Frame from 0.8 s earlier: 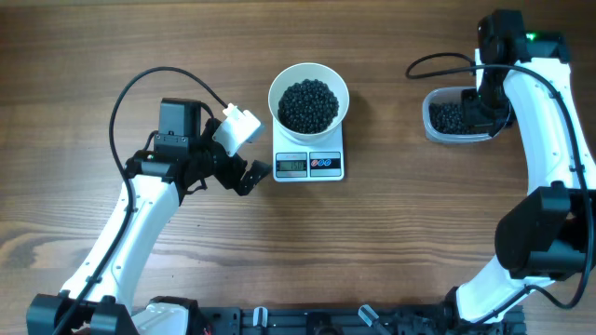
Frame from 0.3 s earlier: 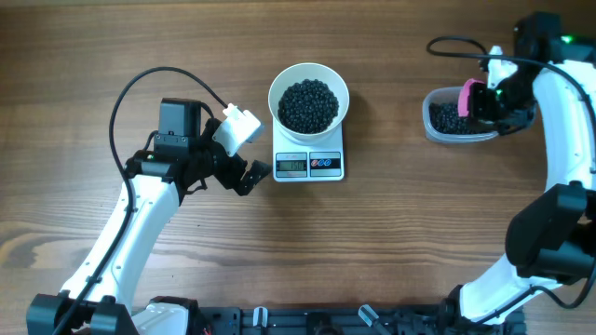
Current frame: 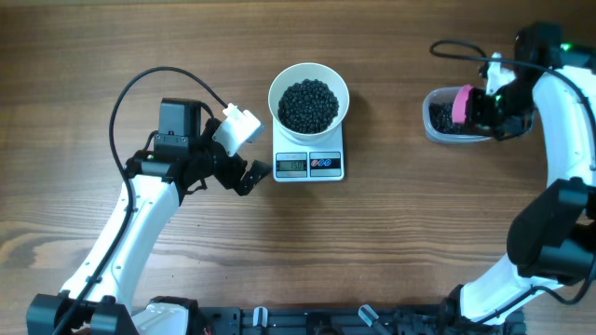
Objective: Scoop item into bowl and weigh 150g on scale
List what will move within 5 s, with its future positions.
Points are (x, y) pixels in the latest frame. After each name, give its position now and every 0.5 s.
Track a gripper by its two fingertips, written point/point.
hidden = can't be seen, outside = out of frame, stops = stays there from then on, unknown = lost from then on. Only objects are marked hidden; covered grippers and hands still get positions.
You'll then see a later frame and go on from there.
pink scoop with blue handle: (464, 109) (453, 122) stops
robot's left gripper: (241, 137)/(270, 168) (241, 137)/(270, 168) (241, 137)/(270, 168) (241, 137)/(270, 168) (241, 137)/(270, 168) (241, 137)/(270, 168) (241, 137)/(270, 168) (157, 119)/(216, 139) (142, 149)/(200, 155) (150, 168)/(202, 169) (153, 177)/(204, 178)
robot's right gripper: (464, 132)/(465, 133) (443, 142)/(471, 152) (459, 138)/(499, 158) (483, 103)/(525, 121) (487, 92)/(530, 109) stops

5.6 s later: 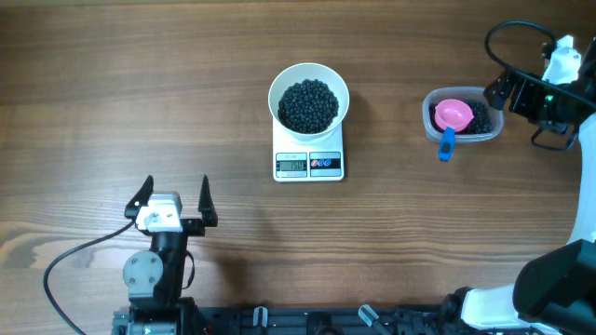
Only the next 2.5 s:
robot's right gripper: (487, 91)/(530, 108) (480, 88)/(525, 102) (459, 124)/(518, 119) (436, 168)/(490, 163) (433, 172)/(485, 167) (433, 172)/(486, 167)

